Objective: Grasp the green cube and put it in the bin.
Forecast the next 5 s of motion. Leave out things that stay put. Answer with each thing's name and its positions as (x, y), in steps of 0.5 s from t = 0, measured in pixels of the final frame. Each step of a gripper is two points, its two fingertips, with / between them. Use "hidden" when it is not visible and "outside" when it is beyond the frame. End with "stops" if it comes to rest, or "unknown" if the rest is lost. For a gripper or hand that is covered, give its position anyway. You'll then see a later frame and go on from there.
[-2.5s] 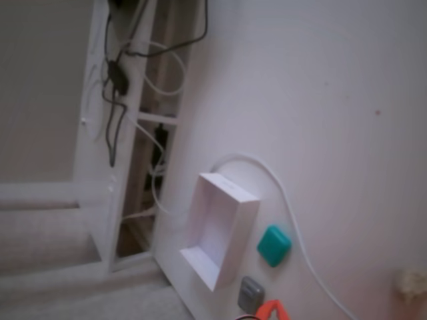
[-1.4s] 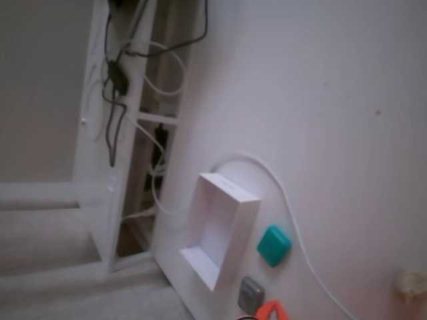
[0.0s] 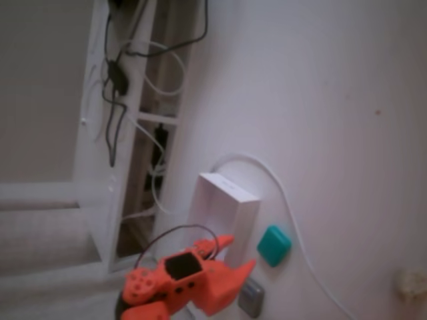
green cube: (274, 246) (275, 246) (276, 247) (276, 247) (276, 247) (257, 253) (183, 249) (203, 225) (214, 218) (223, 212) (223, 212)
orange gripper: (234, 238)/(255, 261) (257, 243)/(280, 267) (260, 239)/(286, 263) (263, 237)/(290, 261) (264, 237)/(289, 258) (246, 246)/(270, 264) (172, 247)/(198, 253) (193, 222)/(216, 227) (167, 234)/(202, 238) (152, 250)/(198, 252) (186, 278)/(228, 279)

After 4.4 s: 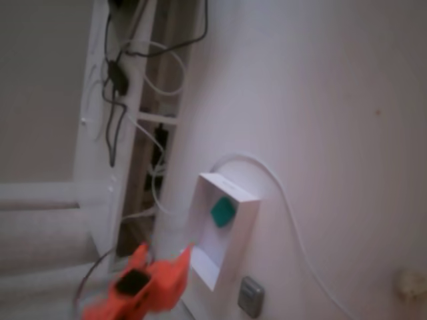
orange gripper: (145, 244)/(191, 246) (179, 272)/(222, 274) (213, 300)/(253, 301) (264, 307)/(268, 307) (276, 301)/(280, 301) stops

